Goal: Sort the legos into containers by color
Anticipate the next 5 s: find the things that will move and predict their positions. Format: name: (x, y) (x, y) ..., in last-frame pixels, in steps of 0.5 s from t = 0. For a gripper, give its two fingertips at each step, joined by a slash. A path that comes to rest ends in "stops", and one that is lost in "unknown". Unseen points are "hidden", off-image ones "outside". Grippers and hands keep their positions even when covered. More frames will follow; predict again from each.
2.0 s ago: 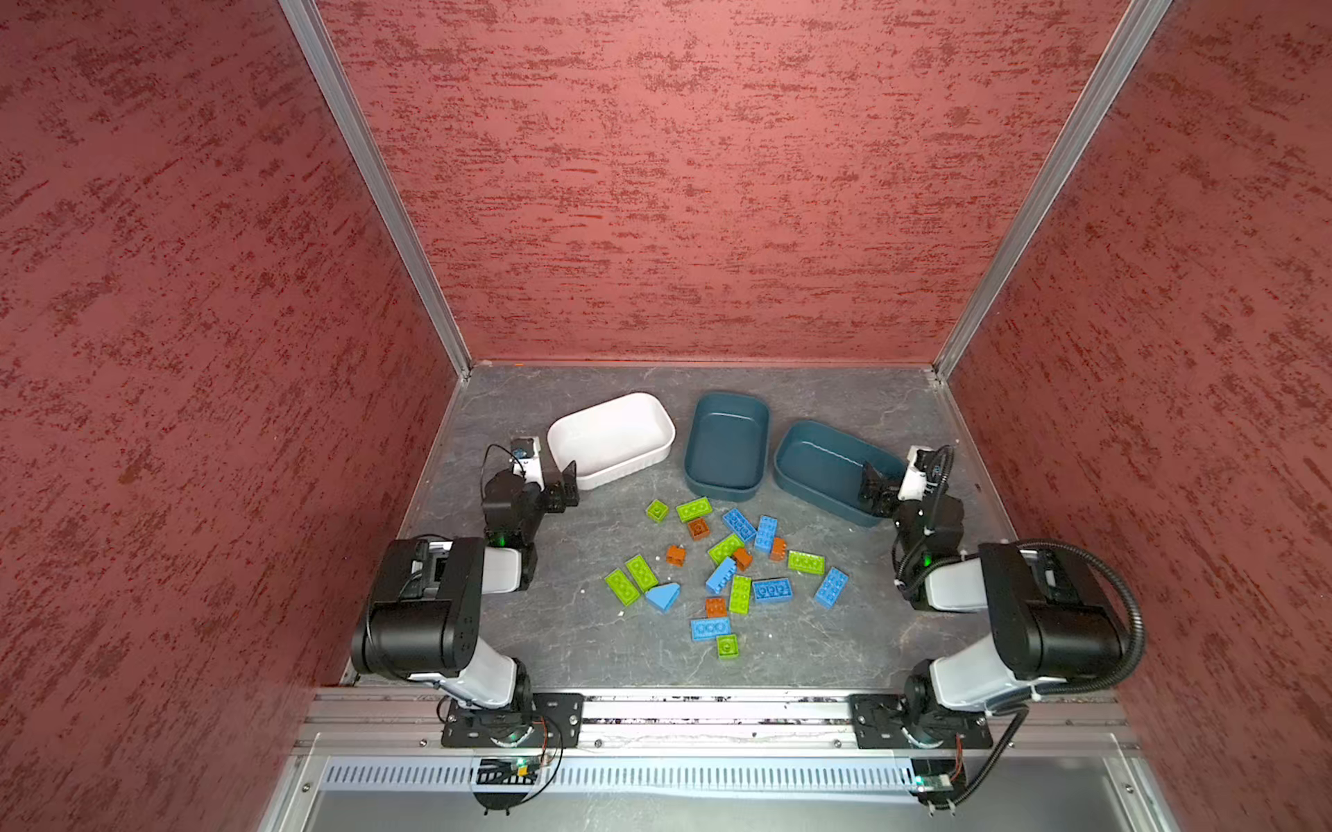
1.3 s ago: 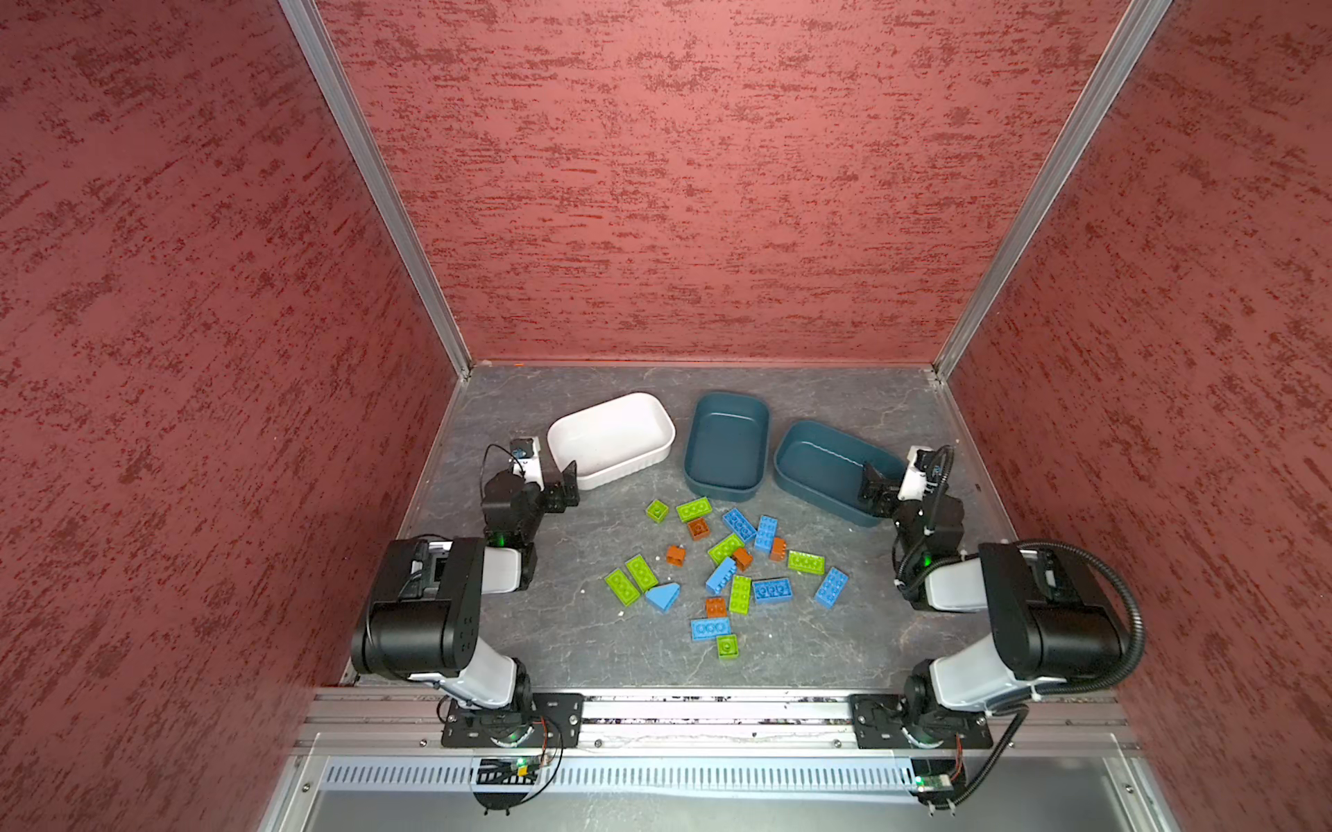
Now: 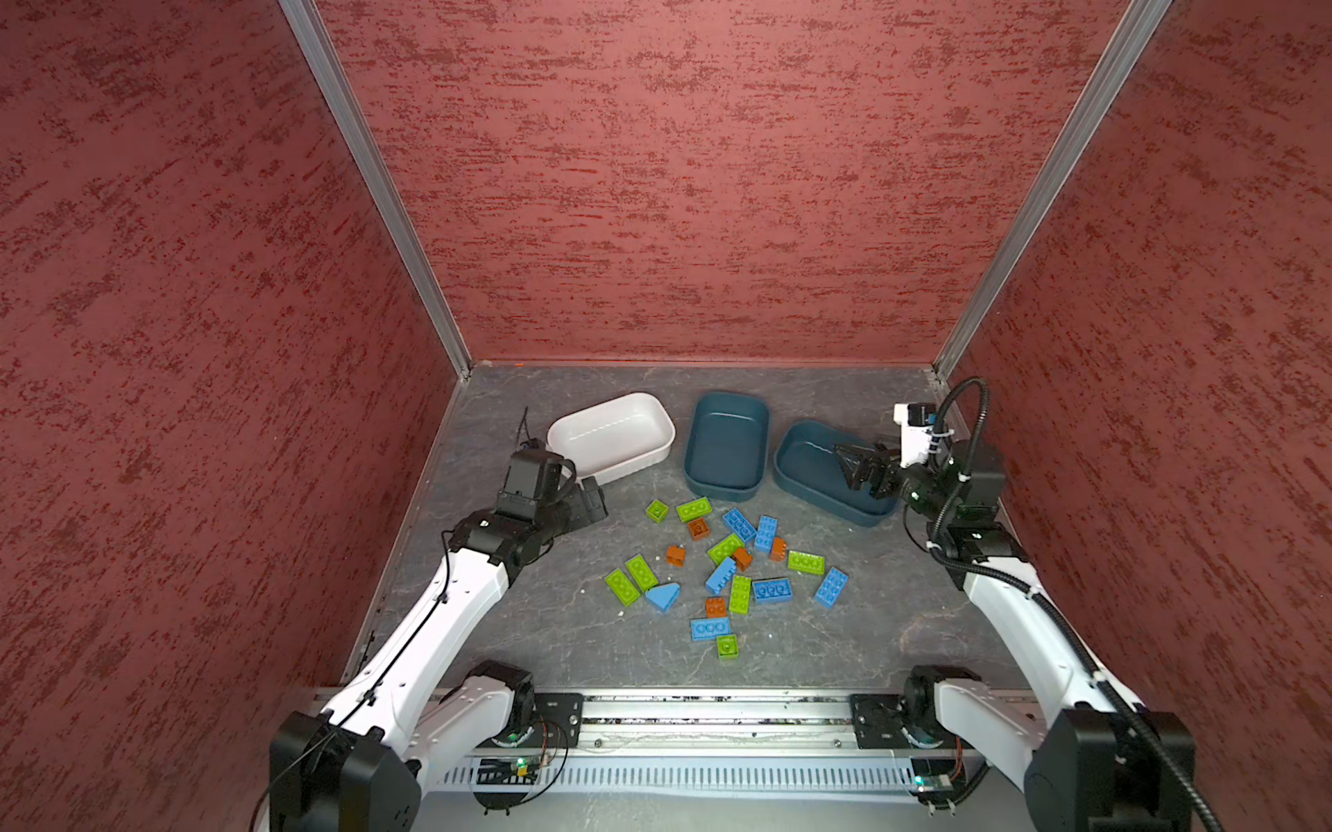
long green lego brick: (622, 587) (622, 587) (622, 587) (622, 587) (620, 593) (610, 524) (589, 461) (580, 456) hidden (579, 460) (579, 460)
robot's left gripper: (551, 512)/(601, 493) (577, 570)/(620, 550) (596, 592)/(626, 574) (601, 592)/(628, 576) (609, 593)/(624, 585) (603, 531)/(620, 527) (581, 440)/(597, 441) (556, 441)/(589, 443) (592, 463)/(633, 461) (613, 567)/(652, 553) (631, 583)/(655, 570)
robot's right gripper: (833, 446)/(871, 438) (785, 501)/(813, 488) (772, 517)/(799, 504) (771, 521)/(798, 509) (771, 526)/(798, 515) (761, 530)/(779, 513) (750, 533)/(767, 516) (749, 534)/(769, 517) (749, 538)/(770, 519) stops

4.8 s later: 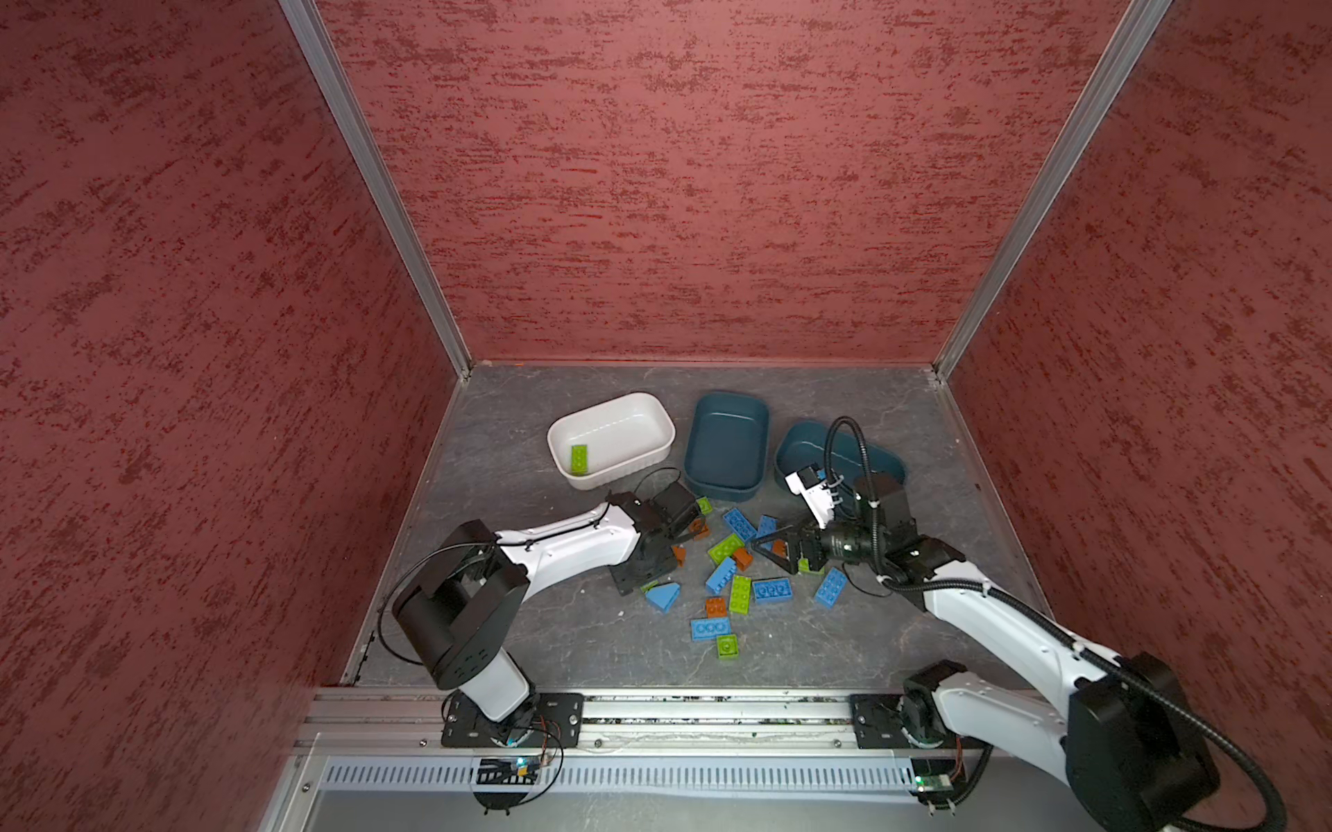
long green lego brick: (641, 572) hidden hidden hidden (595, 439) hidden hidden hidden hidden hidden (597, 449)
robot's left gripper: (627, 581)/(656, 567) (638, 581)/(653, 573) (637, 533)/(652, 529) (591, 444)/(606, 441) (589, 442)/(608, 439) (581, 437)/(620, 432) (628, 492)/(668, 508) (644, 501)/(671, 519) (649, 508)/(665, 519) (647, 490)/(660, 498) (619, 419)/(634, 422)
robot's right gripper: (752, 545)/(774, 527) (753, 546)/(776, 529) (753, 545)/(778, 528) (745, 519)/(769, 503) (747, 511)/(773, 497) (753, 513)/(780, 498) (758, 516)/(785, 500) (765, 524)/(793, 508) (768, 525)/(797, 510) (768, 523)/(797, 508) (764, 505)/(794, 490)

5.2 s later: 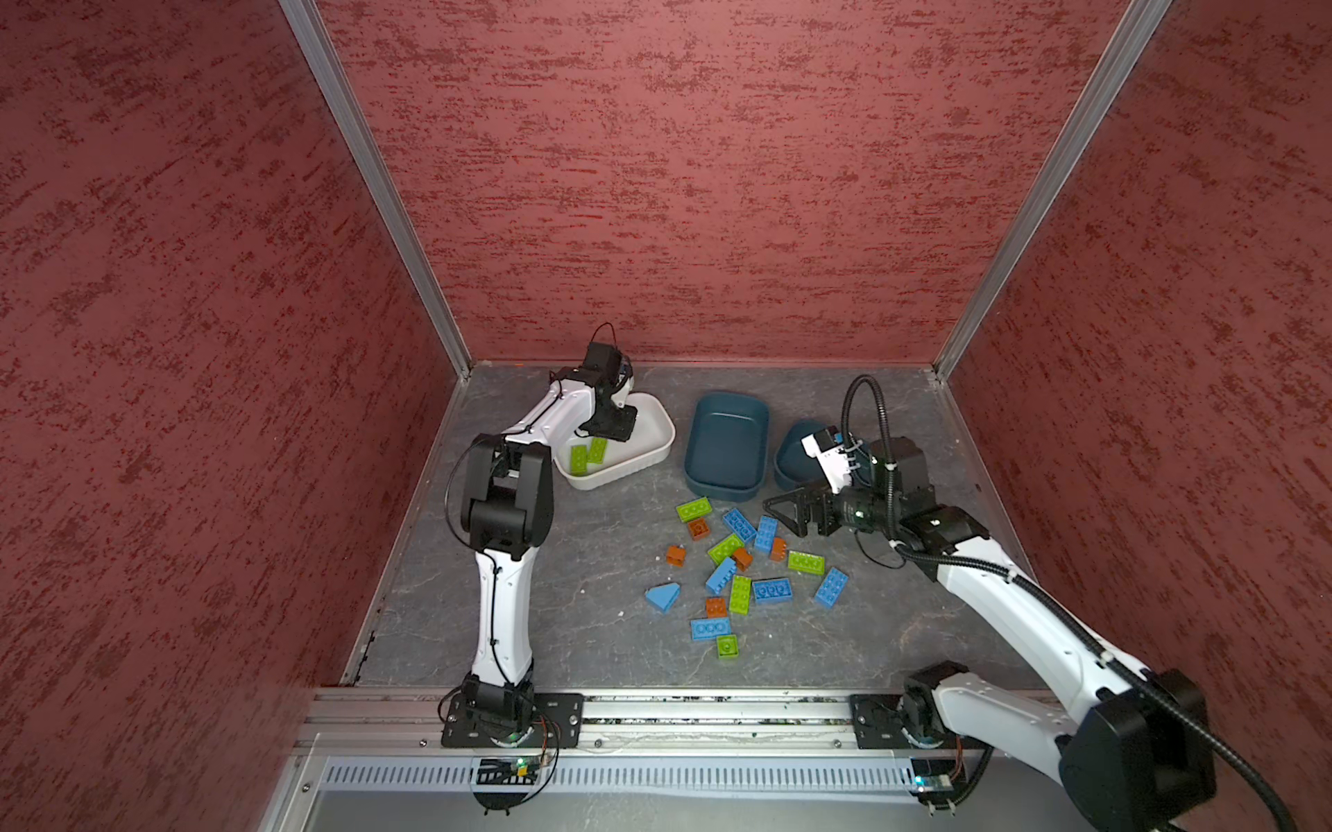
small orange lego brick: (674, 553) (674, 553) (674, 553) (674, 553) (674, 553) hidden hidden hidden hidden (706, 456) hidden
robot's left gripper: (613, 430)/(628, 433) (603, 424)/(628, 428) (627, 455)/(661, 461) (653, 537)/(692, 533) (655, 553)/(683, 536) (662, 562)/(683, 548) (663, 562)/(678, 554) (669, 483)/(685, 480) (698, 433)/(712, 432) (693, 422)/(723, 425) (664, 476)/(705, 485)

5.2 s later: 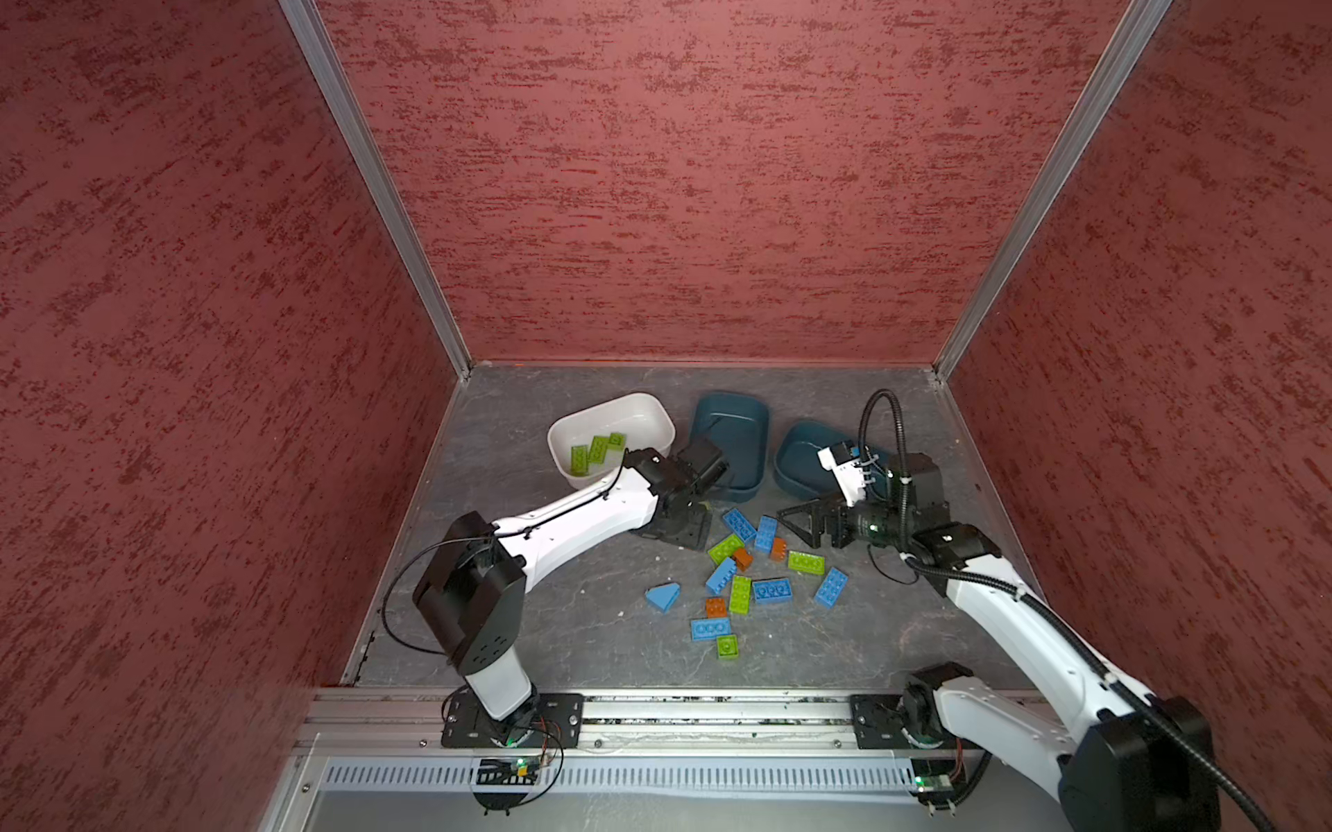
blue sloped lego piece: (664, 595) (664, 595) hidden hidden hidden hidden (818, 470) stops
robot's left gripper: (651, 526)/(694, 537) (642, 582)/(682, 601) (648, 597)/(674, 610) (669, 566)/(690, 575) (733, 476)/(752, 485) (784, 443)/(802, 451) (776, 443)/(810, 463) (689, 468)/(722, 491) (661, 483)/(689, 503) (669, 488)/(692, 506) (679, 499)/(698, 521)
robot's right gripper: (778, 515)/(806, 503) (777, 521)/(803, 509) (777, 522)/(804, 510) (779, 522)/(806, 510) (808, 497)/(840, 494) (822, 488)/(856, 489) (823, 488)/(857, 487) (819, 490)/(850, 489) stops

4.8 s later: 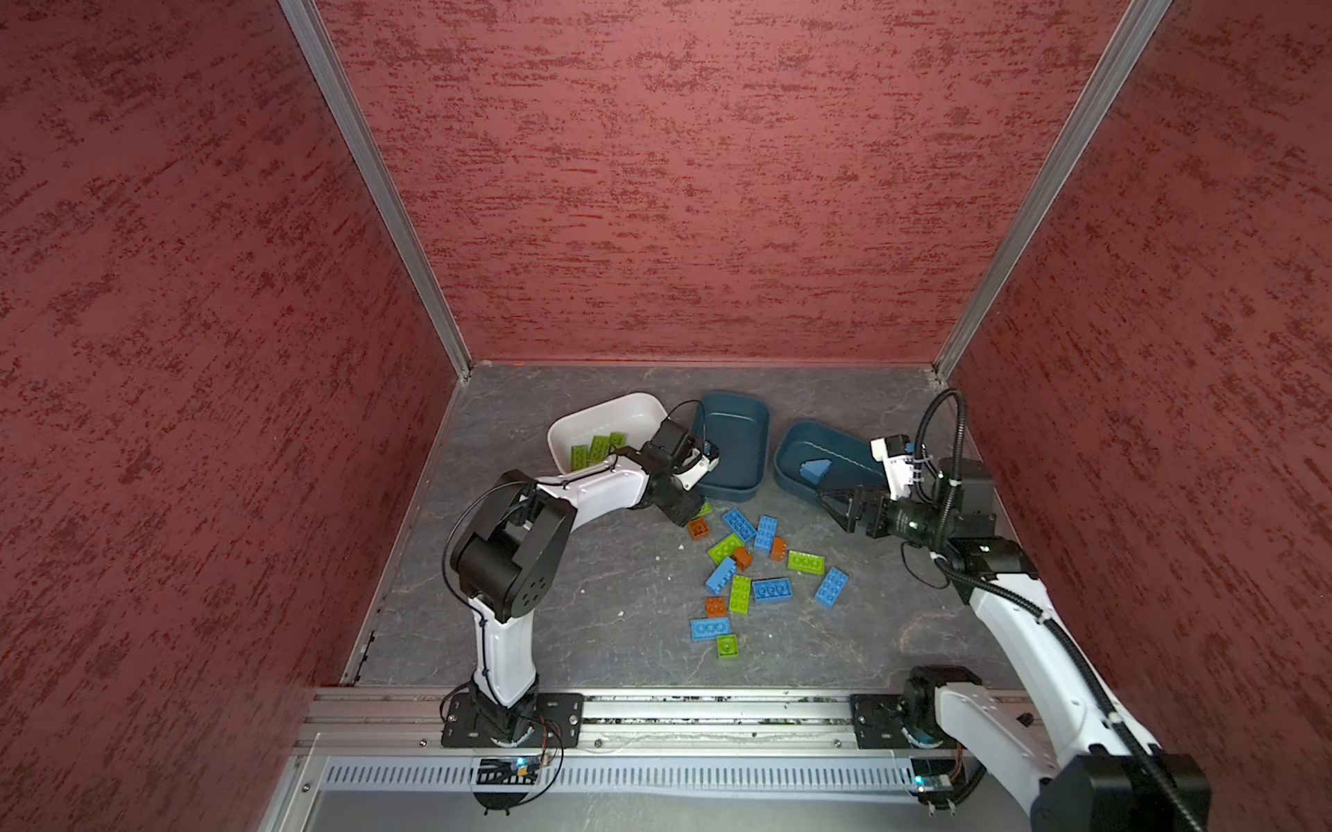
long green lego brick: (693, 508) (693, 508) (693, 508) hidden hidden hidden hidden hidden (626, 424) stops
robot's left gripper: (677, 493)/(698, 513) (680, 500)/(697, 523) (682, 503)/(696, 524) (693, 508)/(700, 520) (685, 507)/(693, 521) (637, 437)/(650, 445) (619, 419)/(631, 427) (613, 408)/(628, 421) (620, 399)/(647, 420) (657, 472)/(688, 492) (682, 521)/(711, 544)
robot's right gripper: (817, 495)/(845, 493) (816, 495)/(844, 493) (816, 495)/(844, 493) (816, 496)/(844, 493) (816, 493)/(842, 490) (807, 486)/(829, 483) (801, 486)/(823, 484) (798, 487)/(821, 486) stops

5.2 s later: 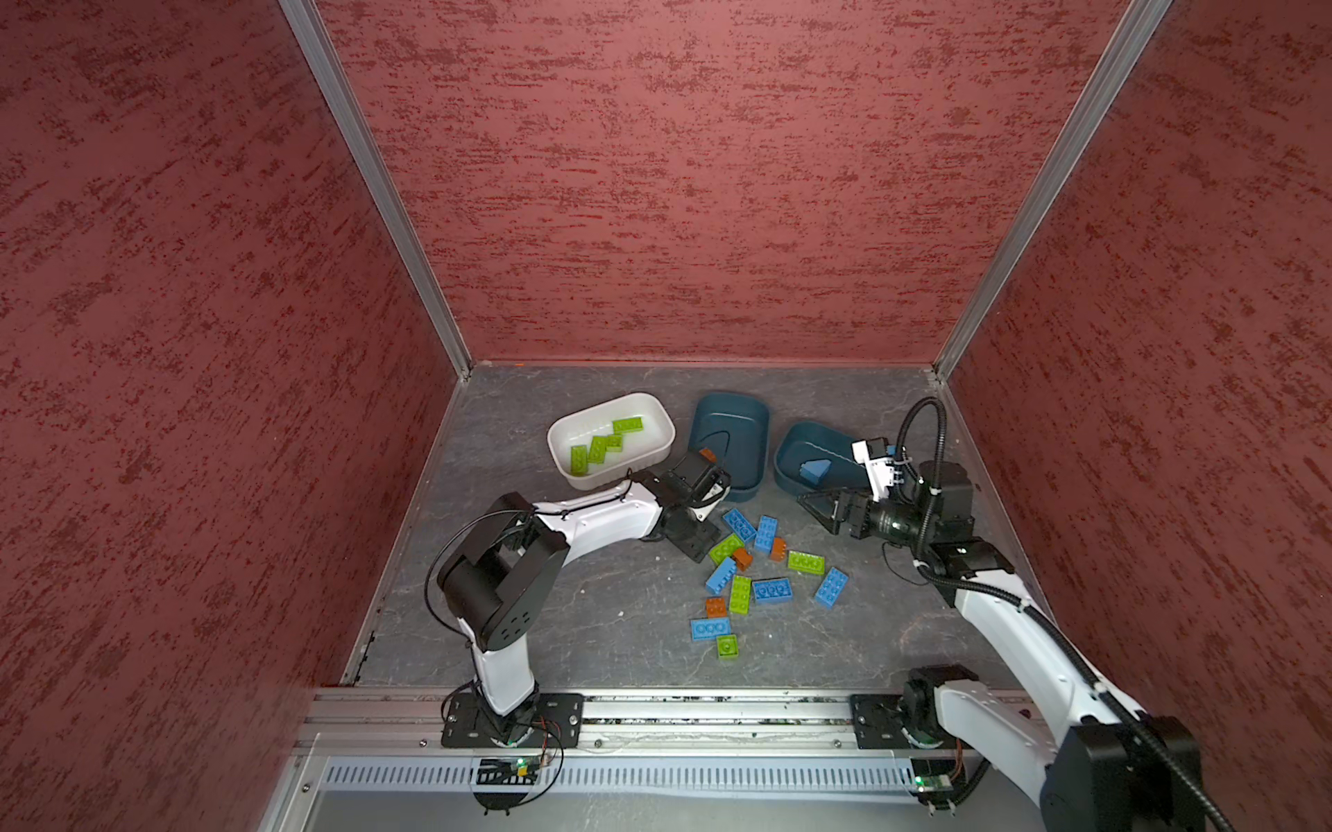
robot's left gripper: (683, 525)/(710, 548) (687, 531)/(704, 546) (689, 525)/(701, 536) (696, 492)/(708, 501) (706, 428)/(718, 435) (704, 418)/(720, 425) (698, 425)/(721, 435) (691, 454)/(725, 472) (697, 522)/(732, 539) (702, 531)/(727, 549) (708, 540)/(733, 560)

